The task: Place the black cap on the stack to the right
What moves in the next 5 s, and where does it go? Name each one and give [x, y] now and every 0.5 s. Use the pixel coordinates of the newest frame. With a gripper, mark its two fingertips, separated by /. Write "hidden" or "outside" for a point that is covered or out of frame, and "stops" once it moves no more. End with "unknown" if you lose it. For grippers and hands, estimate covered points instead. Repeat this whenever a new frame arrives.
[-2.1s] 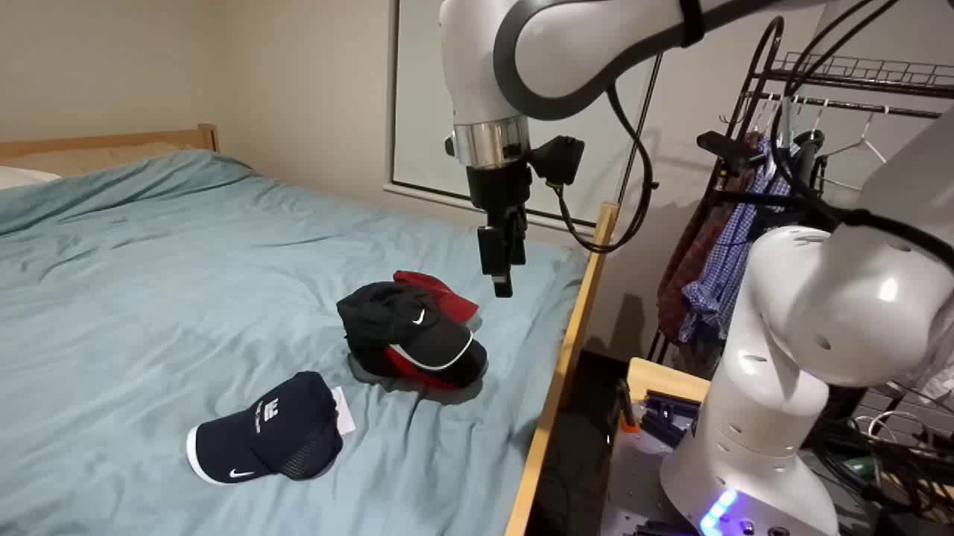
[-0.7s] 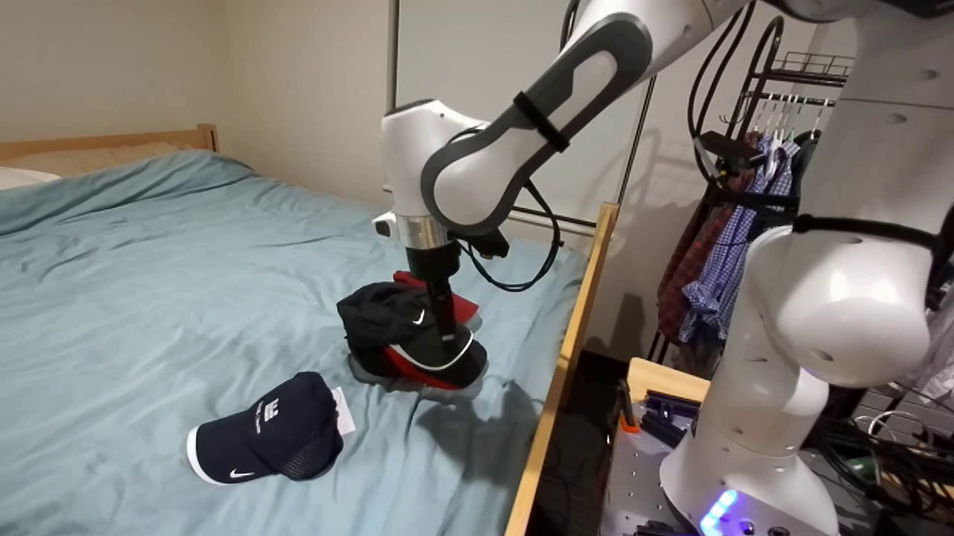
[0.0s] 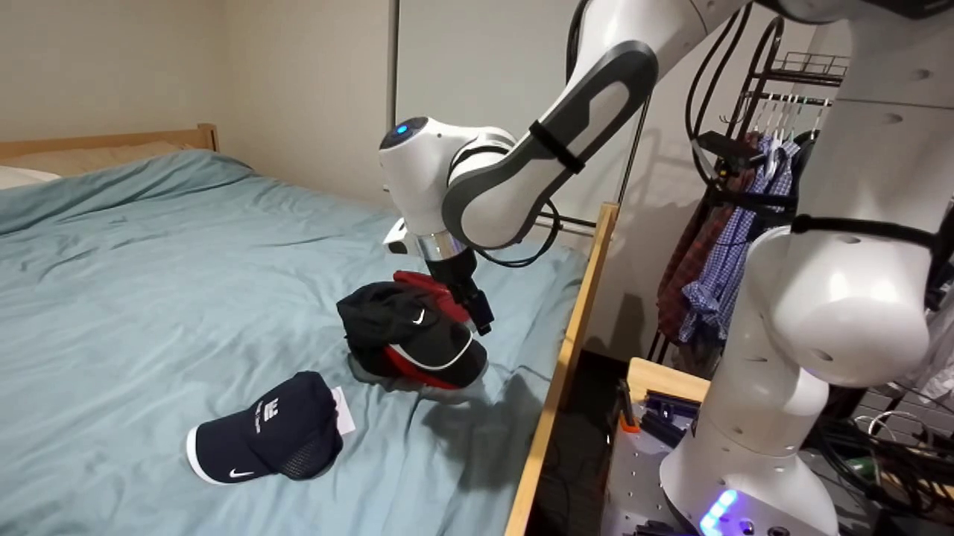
black cap with white swoosh: [402, 322] [402, 322] [402, 322] [402, 322] [402, 322] [402, 322] [393, 325] [375, 334] [367, 342] stops
gripper: [462, 303]/[483, 331] [458, 311]/[488, 337] [443, 315]/[470, 345] [469, 314]/[491, 350] [458, 306]/[483, 342] [447, 307]/[472, 343] [442, 307]/[465, 343] [425, 301]/[441, 334] [422, 315]/[428, 330] [401, 294]/[401, 295] [402, 305]/[408, 321]

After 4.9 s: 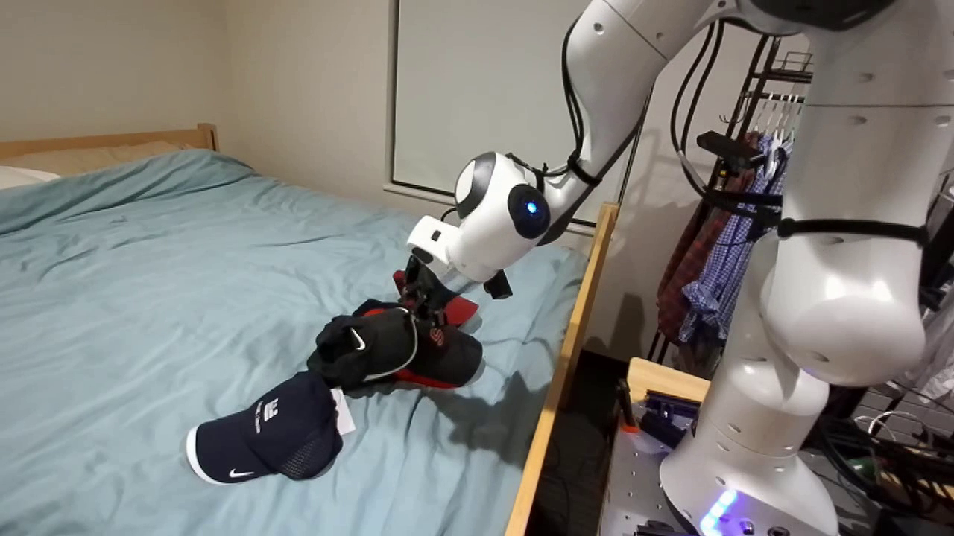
black cap with white swoosh: [364, 347] [364, 347] [363, 350] [359, 353] [357, 354] [358, 355] [359, 355] [358, 358] [355, 363] stops
gripper: [402, 300]/[406, 313] [404, 316]/[418, 342] [401, 328]/[435, 356] [357, 307]/[393, 335] [360, 307]/[396, 334] [364, 307]/[401, 333] [377, 321]/[417, 340] [368, 318]/[407, 339] [362, 326]/[401, 348] [374, 335]/[411, 356] [364, 338]/[393, 355]

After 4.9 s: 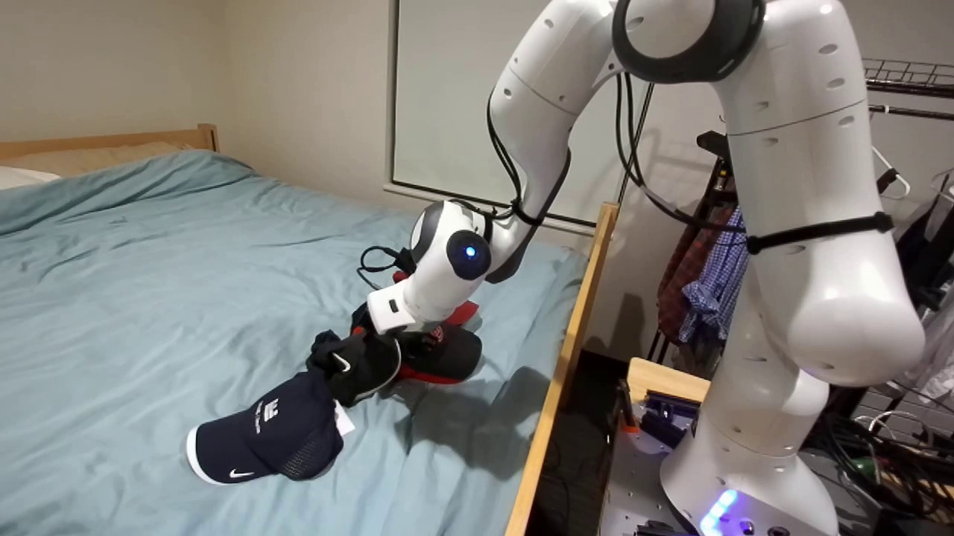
black cap with white swoosh: [353, 366] [339, 367] [325, 363] [332, 343] [345, 299] [365, 238] [393, 241] [420, 271] [434, 285] [442, 298] [441, 304]
gripper: [367, 336]/[400, 355] [361, 343]/[377, 354] [346, 330]/[350, 333] [349, 314]/[351, 316] [371, 258]/[372, 260] [390, 185]/[391, 187] [420, 194]/[420, 196] [454, 245]/[454, 246] [484, 274]/[484, 276] [497, 307]/[501, 318] [521, 340]/[534, 365]

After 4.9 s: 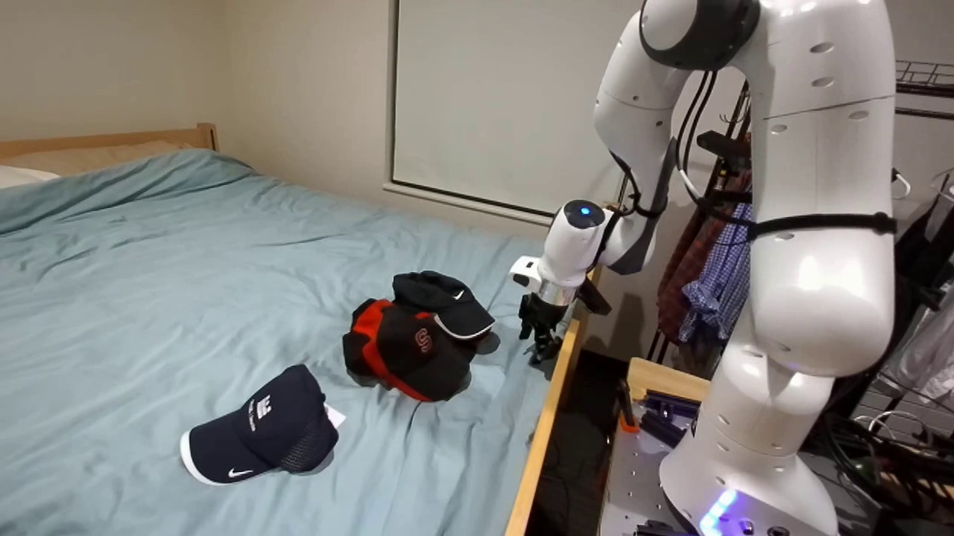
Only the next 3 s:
gripper: [525, 340]/[536, 361] [477, 325]/[494, 358] [424, 291]/[434, 327] [446, 292]/[454, 327] [489, 294]/[493, 329] [498, 308]/[502, 344] [489, 299]/[491, 332]

